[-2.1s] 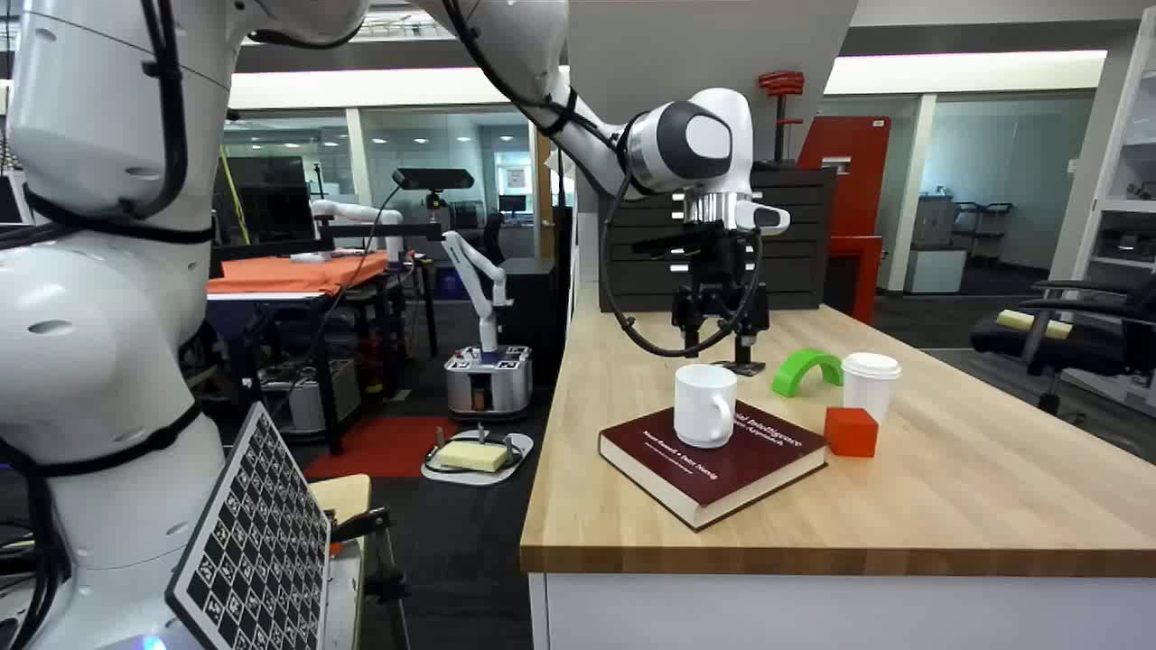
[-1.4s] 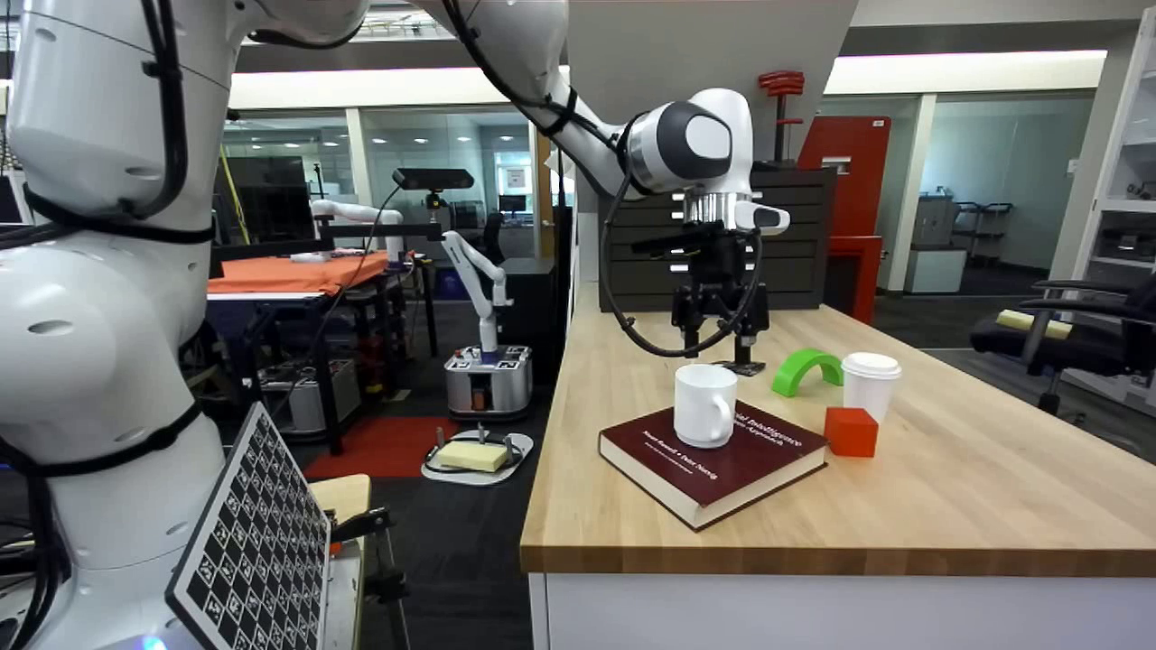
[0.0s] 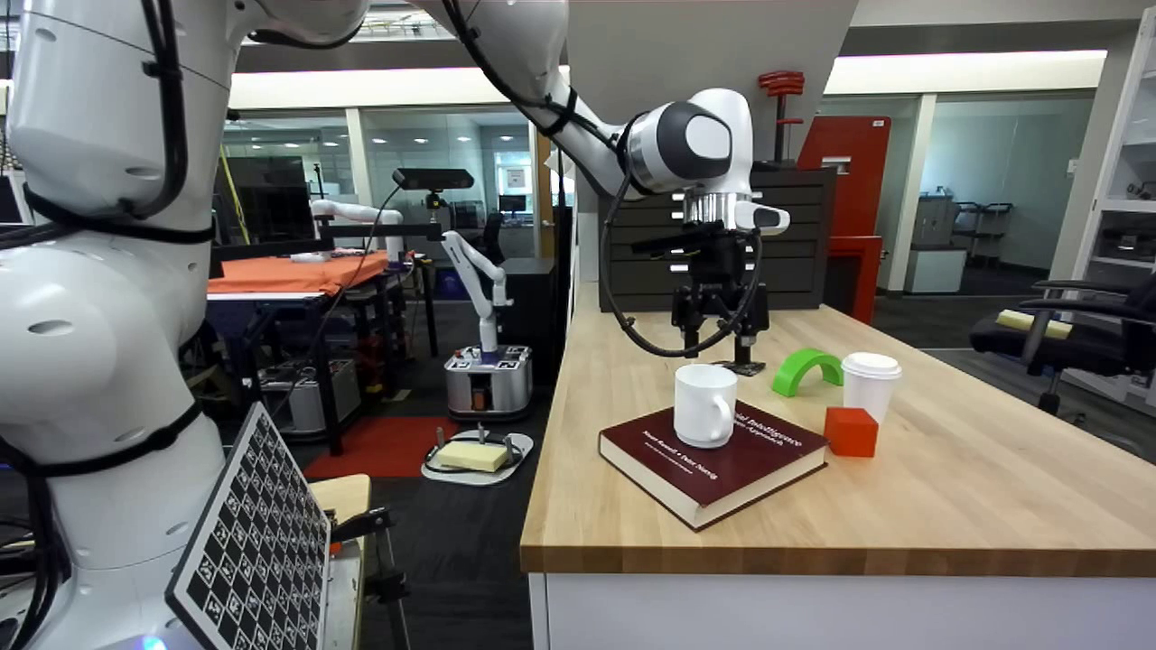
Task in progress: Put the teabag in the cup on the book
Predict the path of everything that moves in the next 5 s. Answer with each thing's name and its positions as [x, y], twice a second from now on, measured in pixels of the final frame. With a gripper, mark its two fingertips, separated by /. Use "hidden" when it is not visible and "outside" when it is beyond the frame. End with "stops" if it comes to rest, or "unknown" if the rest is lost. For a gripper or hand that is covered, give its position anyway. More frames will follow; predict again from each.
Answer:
gripper: [742, 365]/[695, 359] [742, 365]/[695, 359] [742, 365]/[695, 359] [746, 358]/[698, 353] [744, 350]/[696, 345] [720, 357]/[674, 349] [718, 357]/[670, 347] [712, 371]/[663, 362] [706, 365]/[659, 358] [711, 365]/[664, 358] [693, 366]/[648, 357]

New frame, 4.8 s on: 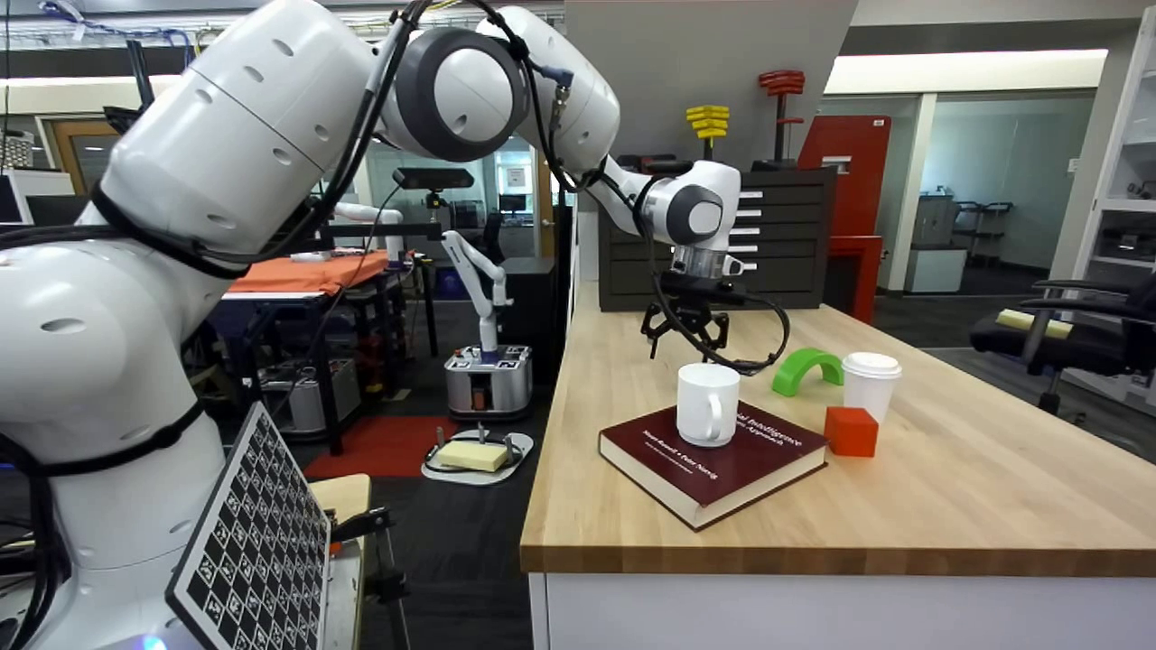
teabag with dark tag: hidden hidden hidden hidden hidden [730, 315] [788, 298] [840, 283] [814, 296] [787, 311] [751, 323]
gripper: [702, 368]/[656, 359] [688, 372]/[644, 363] [688, 379]/[659, 373] [681, 379]/[675, 377] [687, 374]/[686, 374] [731, 310]/[730, 310] [809, 267]/[808, 267] [841, 282]/[839, 282] [813, 293]/[812, 293] [787, 313]/[786, 313] [748, 327]/[747, 327]

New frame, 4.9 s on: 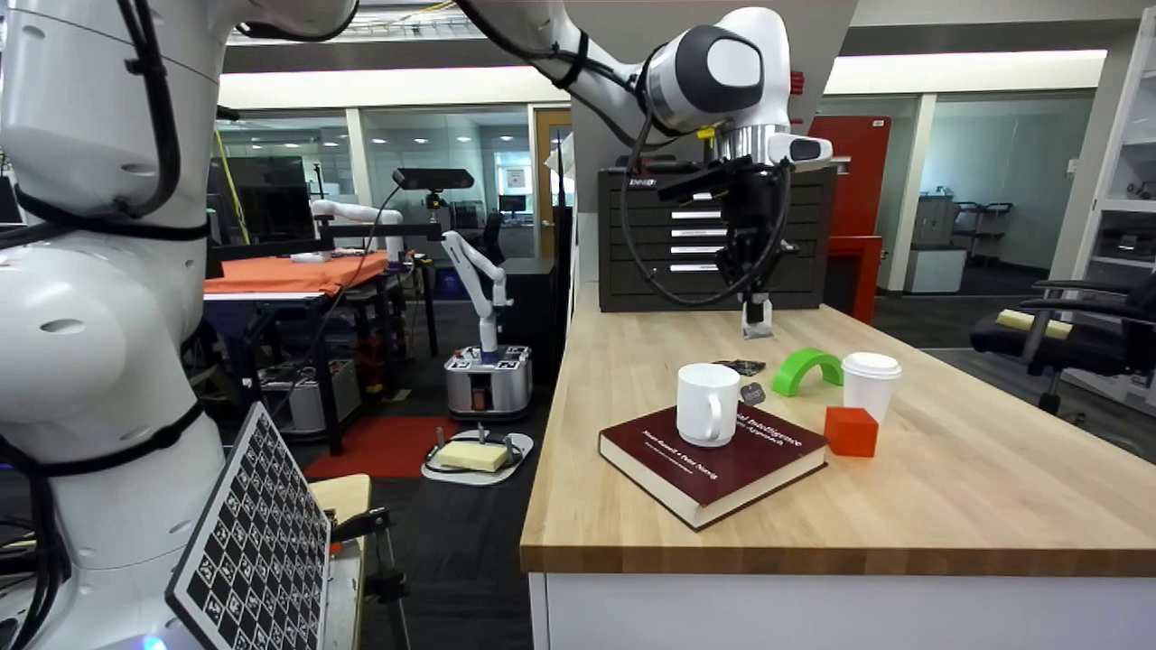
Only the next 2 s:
teabag with dark tag: [757, 320] [713, 342] hidden hidden hidden
gripper: [755, 323]/[754, 323] [710, 345]/[709, 344] [710, 350]/[697, 347] stops

